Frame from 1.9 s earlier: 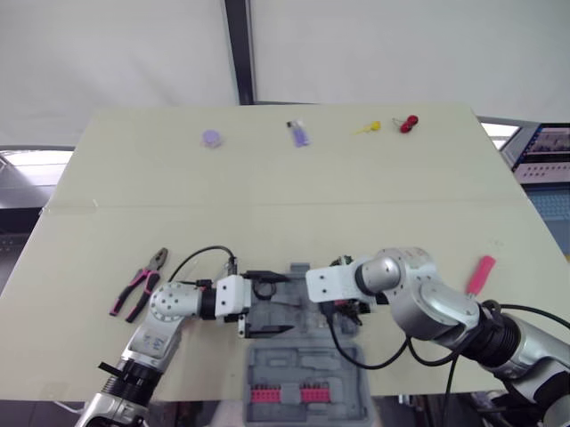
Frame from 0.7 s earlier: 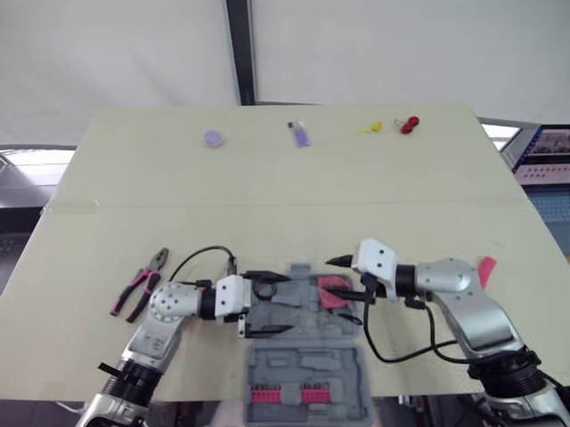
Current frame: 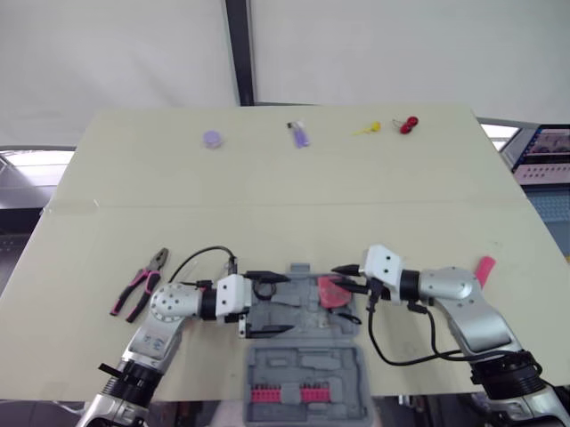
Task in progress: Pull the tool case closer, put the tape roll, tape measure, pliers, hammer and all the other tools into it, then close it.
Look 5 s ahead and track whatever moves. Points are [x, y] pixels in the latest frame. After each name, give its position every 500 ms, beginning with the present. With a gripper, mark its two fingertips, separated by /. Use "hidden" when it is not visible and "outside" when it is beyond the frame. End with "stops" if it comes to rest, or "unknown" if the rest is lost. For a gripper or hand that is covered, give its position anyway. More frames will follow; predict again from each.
left gripper: [291, 279]/[295, 326] [291, 278]/[295, 325] [291, 279]/[295, 325] [241, 282]/[253, 321] [120, 286]/[152, 305] [19, 297]/[66, 295] [25, 317]/[65, 299] [112, 264]/[142, 285] [120, 275]/[149, 291] [131, 274]/[158, 285] [134, 273]/[154, 279]
right gripper: [330, 270]/[330, 282] [332, 280]/[330, 289] [332, 284]/[330, 294] [372, 286]/[364, 293] [475, 286]/[450, 288] [560, 286]/[522, 284] [540, 275]/[506, 277] [402, 217]/[382, 245] [318, 220]/[312, 268] [304, 223]/[301, 275] [304, 222]/[301, 273]

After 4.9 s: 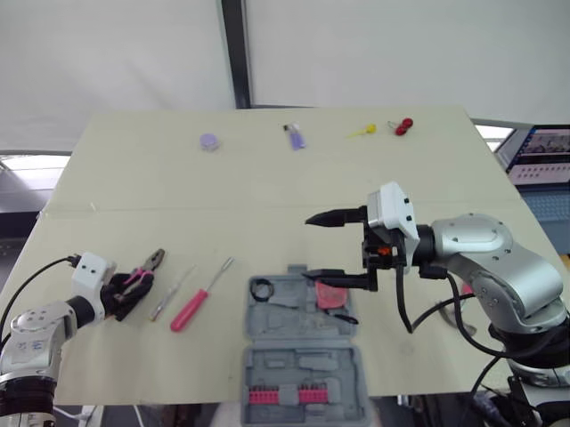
pink and black pliers: [137, 284] [139, 279] [189, 230] [276, 267] [278, 270] [281, 275] [296, 294] [297, 307] [294, 313] [291, 312] [289, 316]
left gripper: [134, 274]/[153, 280] [136, 271]/[156, 277] [192, 221]/[205, 238] [283, 256]/[288, 277] [285, 259]/[290, 280] [275, 261]/[275, 305] [226, 277]/[228, 327] [211, 302]/[213, 353] [211, 302]/[214, 353] [211, 299]/[214, 350] [211, 297]/[216, 348]
right gripper: [305, 222]/[301, 274] [304, 219]/[299, 270] [303, 217]/[299, 262] [289, 249]/[293, 289] [297, 262]/[297, 276] [301, 265]/[301, 281] [317, 283]/[317, 299] [318, 297]/[318, 312] [314, 303]/[315, 318] [311, 303]/[312, 318] [308, 307]/[309, 322]

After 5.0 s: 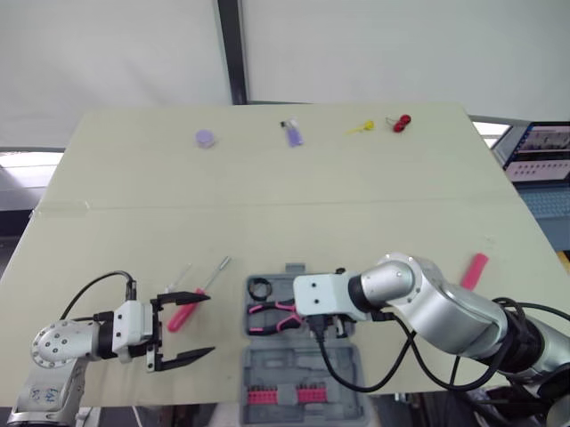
pink and black pliers: [289, 316] [289, 314] [289, 315] [291, 320] [290, 320] [290, 320] [291, 321] [293, 324] stops
left gripper: [211, 297]/[216, 348] [211, 296]/[216, 346] [211, 295]/[216, 344] [213, 293]/[219, 342] [220, 292]/[226, 340] [221, 292]/[227, 340] [222, 292]/[229, 340] [224, 292]/[230, 340] [224, 287]/[232, 334] [139, 257]/[167, 283] [74, 284]/[113, 294]
right gripper: [308, 307]/[309, 322] [307, 305]/[308, 320] [308, 306]/[309, 321] [295, 297]/[300, 329] [273, 304]/[273, 310] [278, 307]/[278, 312] [280, 310]/[281, 315] [282, 314]/[283, 318] [295, 310]/[296, 315] [429, 269]/[409, 291] [519, 293]/[486, 300]

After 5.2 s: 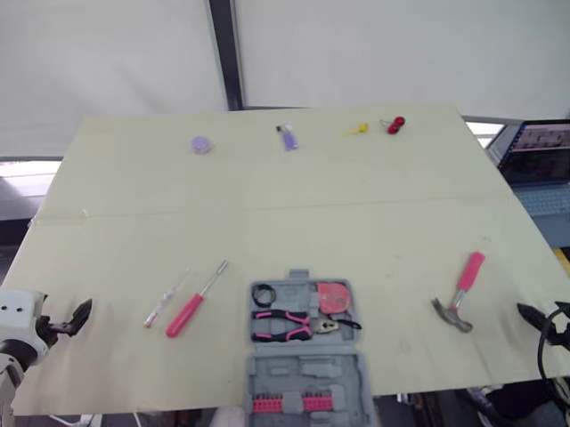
pink tape measure: [334, 298] [335, 298] [338, 298] [340, 295] [341, 291] [341, 283] [340, 273] [339, 267] [339, 264] stops
pink and black pliers: [294, 326] [296, 326] [297, 325] [300, 322] [302, 318] [303, 310] [302, 298] [301, 290] [301, 285] stops
grey tool case: [306, 357] [308, 357] [310, 356] [312, 353] [314, 348] [315, 338] [315, 325] [313, 317] [311, 312] stops
black tape roll: [263, 295] [265, 294] [267, 293] [270, 291] [271, 288] [272, 280] [273, 270] [274, 263] [274, 258] stops
left gripper: [48, 294]/[92, 299] [160, 303]/[176, 311] [231, 336]/[234, 341] [251, 345]/[253, 349] [260, 339]/[263, 342] [264, 329]/[267, 332] [265, 316]/[268, 319] [265, 306]/[267, 310] [263, 299]/[266, 302] stops
right gripper: [555, 302]/[517, 303] [454, 303]/[440, 309] [392, 335]/[390, 339] [377, 345]/[375, 349] [367, 337]/[364, 341] [361, 327]/[359, 331] [360, 315]/[358, 318] [358, 308]/[356, 311] [356, 304]/[353, 307] [354, 301]/[351, 304] [354, 300]/[351, 302]

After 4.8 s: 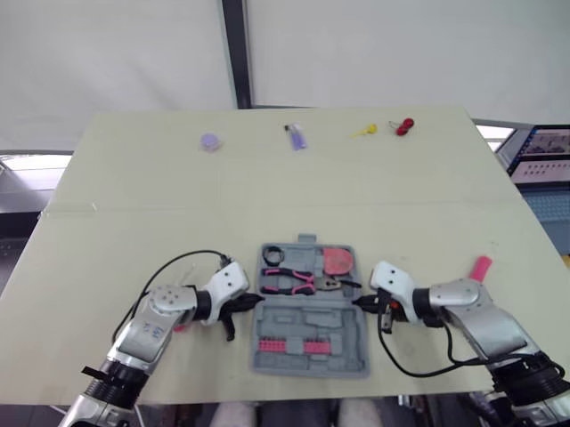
left gripper: [262, 297]/[265, 300] [262, 297]/[265, 300] [262, 298]/[265, 301] [262, 300]/[265, 302] [259, 300]/[262, 303] [253, 300]/[255, 303] [193, 267]/[211, 283] [94, 261]/[132, 271] [33, 276]/[78, 271] [115, 256]/[147, 272] [137, 274]/[164, 295]
right gripper: [354, 300]/[351, 302] [354, 300]/[351, 302] [354, 299]/[351, 302] [354, 299]/[351, 302] [357, 299]/[355, 302] [366, 299]/[364, 302] [438, 274]/[422, 285] [521, 269]/[492, 277] [546, 267]/[514, 271] [428, 207]/[404, 236] [340, 223]/[332, 266]

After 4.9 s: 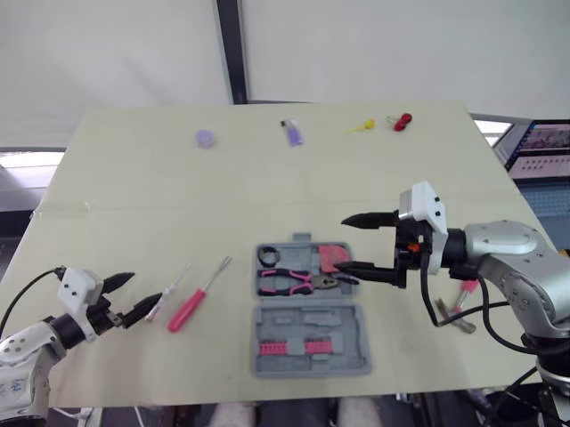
clear tester screwdriver: [168, 293] [168, 293] [167, 293] [167, 293] [167, 293] [164, 288] [161, 284] [209, 280] [257, 276] [287, 287] [292, 301]
left gripper: [135, 273]/[163, 294] [142, 278]/[170, 298] [150, 284]/[176, 303] [151, 284]/[177, 303] [154, 285]/[176, 301] [155, 286]/[169, 295] [155, 286]/[162, 289] [205, 279]/[208, 286] [254, 271]/[254, 282] [282, 281]/[285, 293] [289, 295]/[292, 303]
right gripper: [340, 222]/[333, 265] [337, 223]/[330, 269] [334, 224]/[327, 272] [329, 235]/[332, 287] [329, 238]/[335, 291] [329, 238]/[335, 291] [329, 238]/[335, 291] [350, 248]/[351, 297] [371, 257]/[368, 303] [381, 270]/[379, 317] [381, 270]/[379, 317]

